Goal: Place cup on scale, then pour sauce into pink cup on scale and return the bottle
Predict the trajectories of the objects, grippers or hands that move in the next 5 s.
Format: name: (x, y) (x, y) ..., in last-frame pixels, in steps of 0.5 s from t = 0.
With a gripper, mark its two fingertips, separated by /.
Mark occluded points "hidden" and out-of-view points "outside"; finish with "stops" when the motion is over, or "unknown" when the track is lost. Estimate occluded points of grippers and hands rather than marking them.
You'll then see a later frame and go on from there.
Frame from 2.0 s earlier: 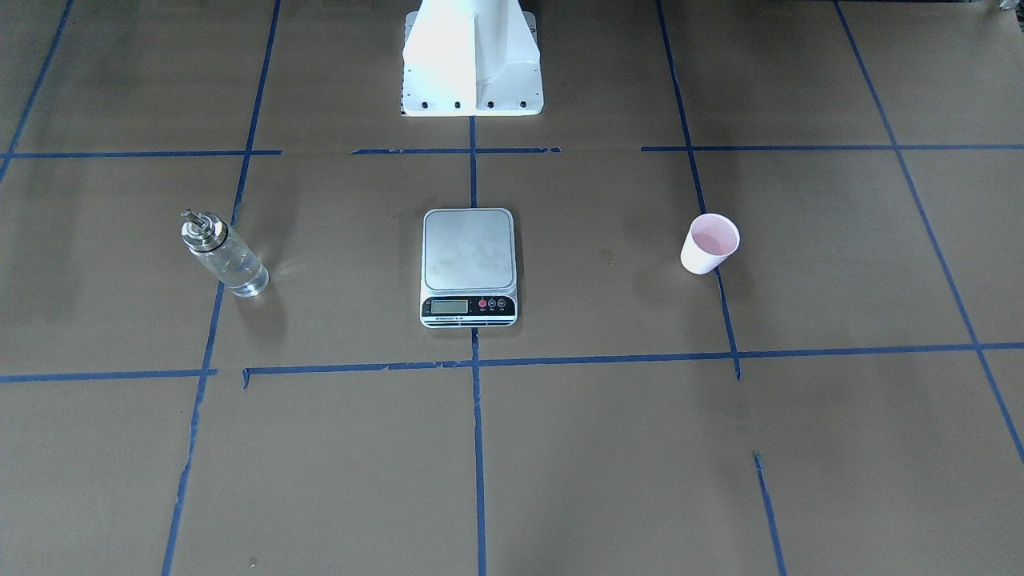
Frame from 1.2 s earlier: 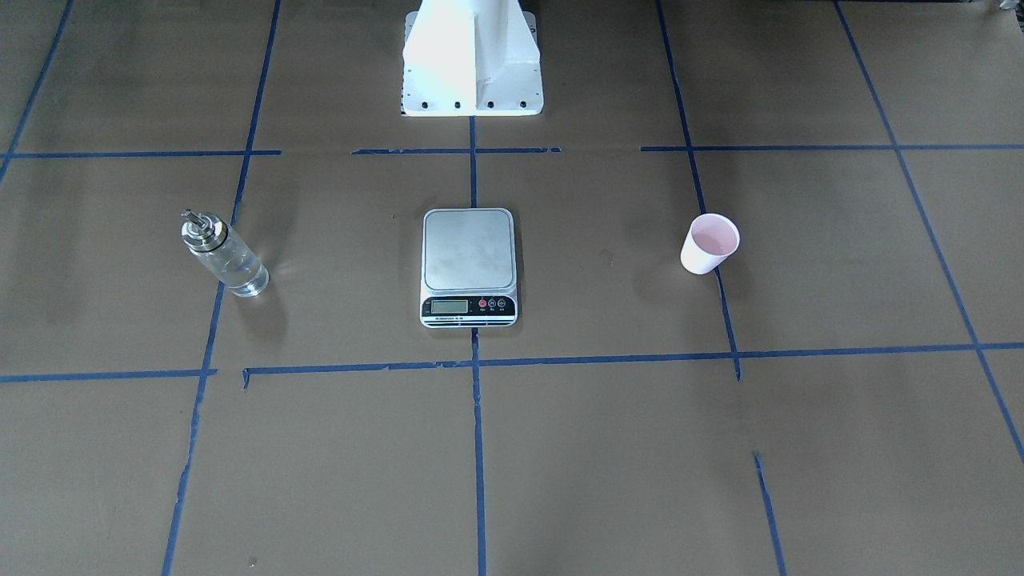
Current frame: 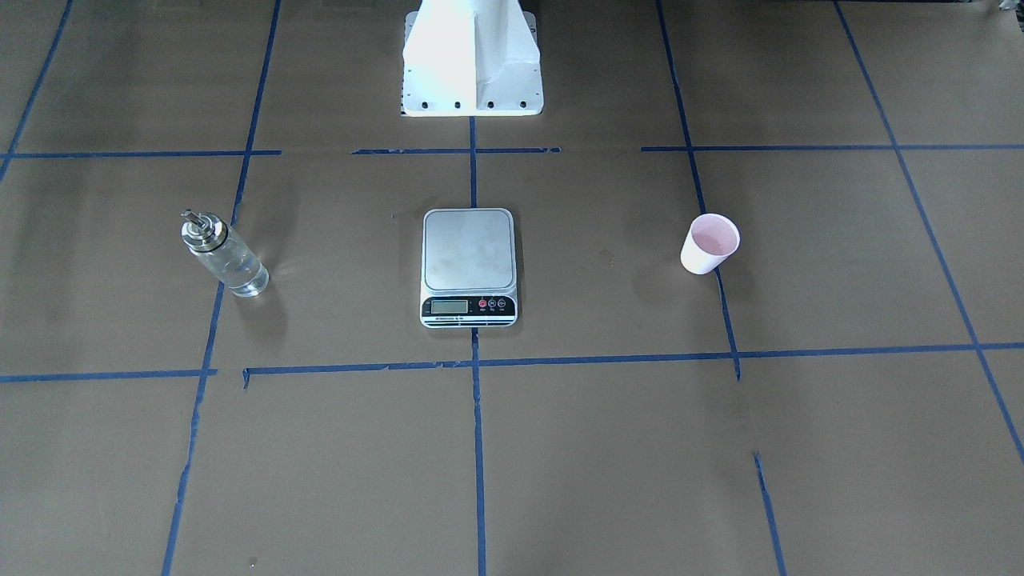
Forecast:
pink cup: (709, 243) (709, 243) (709, 243) (709, 243) (709, 243) (709, 243) (702, 243) (663, 241) (573, 238) (485, 235) (476, 235)
robot's left gripper: outside (936, 240)/(882, 201) (839, 242)/(790, 218) (793, 249)/(744, 237) (769, 245)/(728, 235) (750, 243)/(719, 235) (727, 242)/(725, 241) (702, 253)/(701, 253) (612, 266)/(611, 266) (512, 238)/(511, 238) (487, 232)/(486, 232)

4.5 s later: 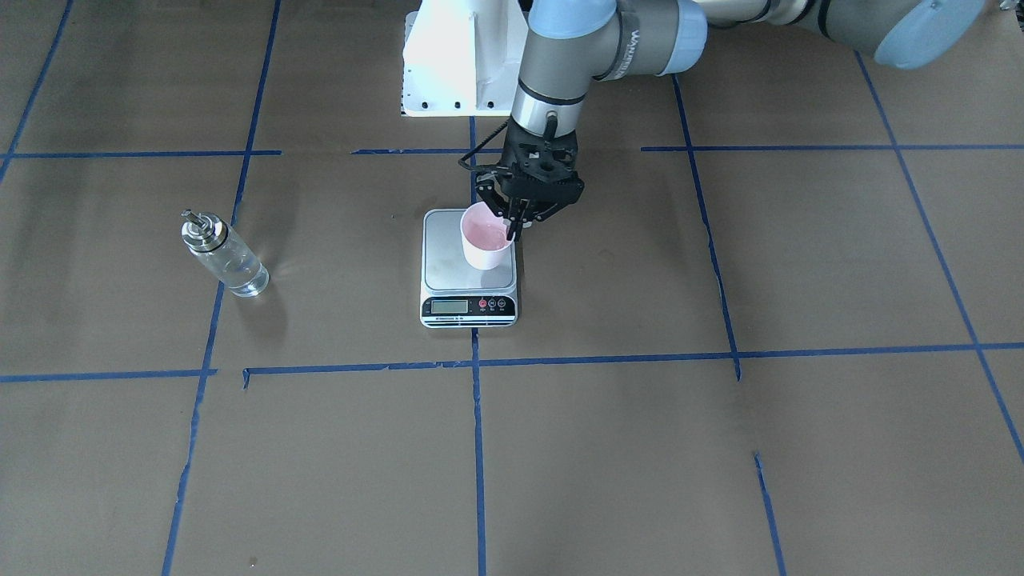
robot's left gripper: (513, 238)/(512, 238) (487, 232)/(486, 232) (494, 235)/(488, 235) (506, 232)/(479, 228) (601, 233)/(535, 222) (863, 279)/(781, 257) outside outside outside stops
robot's right gripper: outside outside outside outside outside outside (102, 227)/(39, 244) (220, 168)/(157, 179) (280, 175)/(219, 179) (285, 224)/(228, 231) (267, 246)/(208, 252)

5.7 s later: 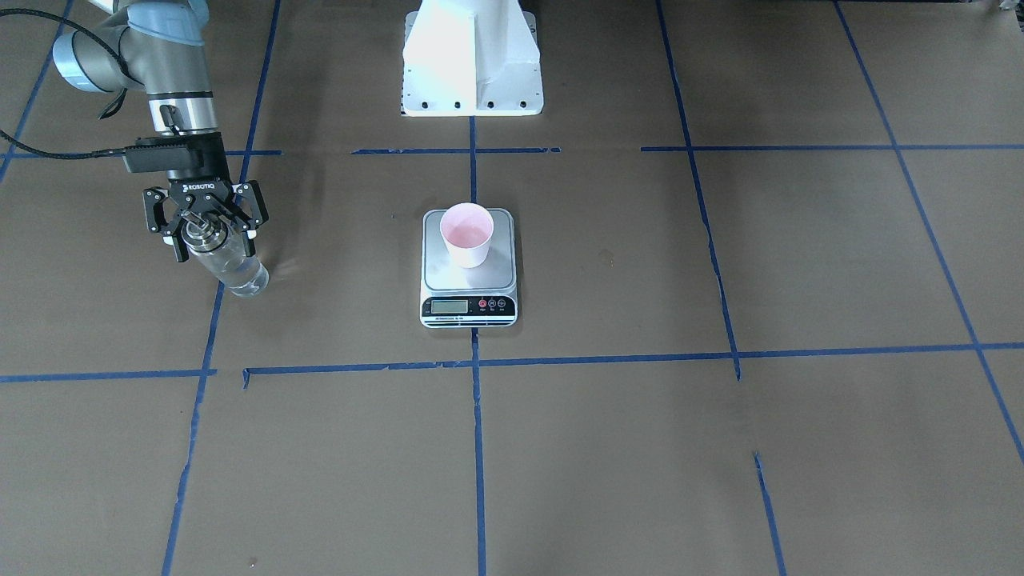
clear glass bottle with metal spout: (227, 256) (220, 259) (213, 262) (215, 253) (220, 239) (230, 242) (266, 244) (303, 246) (334, 247) (339, 238) (338, 237)
robot's right gripper: (252, 256)/(191, 262) (251, 261)/(189, 266) (234, 272)/(189, 275) (236, 265)/(188, 269) (253, 246)/(203, 257) (263, 249)/(213, 263) (290, 259)/(242, 272) (343, 254)/(314, 258) (362, 253)/(352, 253) (360, 247)/(362, 245) (357, 244)/(367, 241)

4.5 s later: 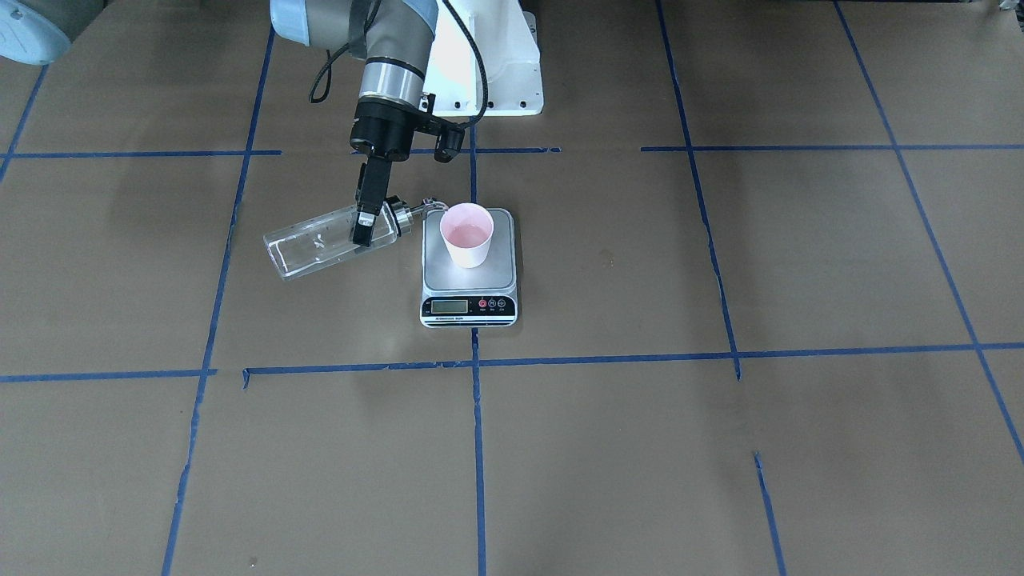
clear glass bottle with metal spout: (339, 238) (338, 237) (338, 235) (338, 235) (338, 235) (338, 235) (348, 230) (361, 223) (348, 222) (305, 229) (262, 236)
robot's right gripper: (360, 247)/(362, 245) (357, 245)/(367, 241) (357, 244)/(368, 240) (357, 244)/(368, 240) (357, 244)/(368, 240) (357, 243)/(368, 239) (369, 243)/(371, 237) (392, 235)/(374, 233) (403, 217)/(364, 224) (385, 220)/(339, 233) (308, 234)/(262, 247)

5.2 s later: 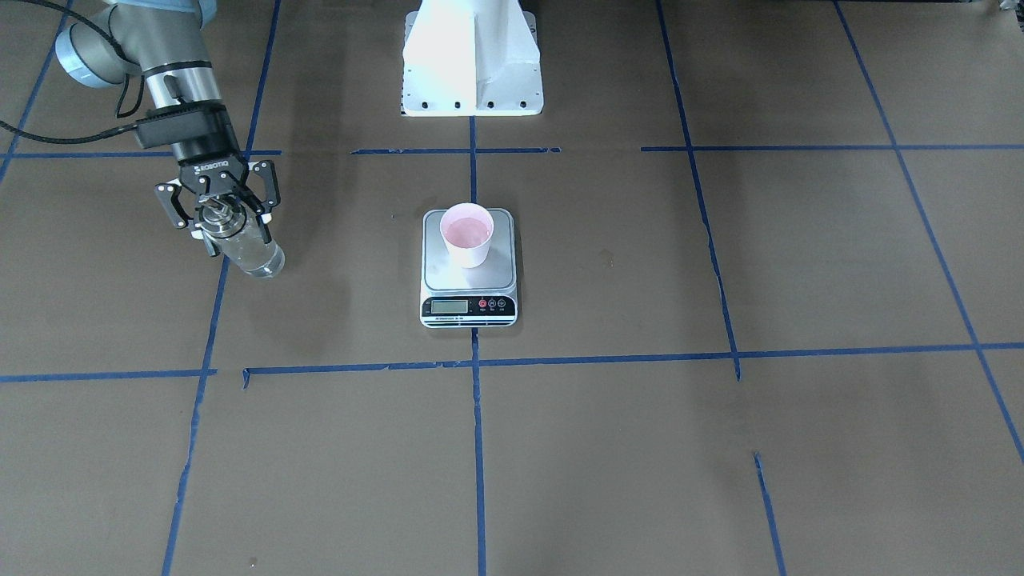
clear glass bottle with metal spout: (243, 238) (228, 249) (217, 257) stops
robot's right gripper: (272, 243)/(226, 255) (242, 257)/(196, 269) (241, 261)/(195, 272) (248, 263)/(202, 274) (250, 267)/(205, 277) (253, 265)/(200, 277) (258, 260)/(194, 274) (258, 252)/(195, 266) (250, 231)/(189, 248) (213, 215)/(153, 233) (156, 239)/(91, 259)

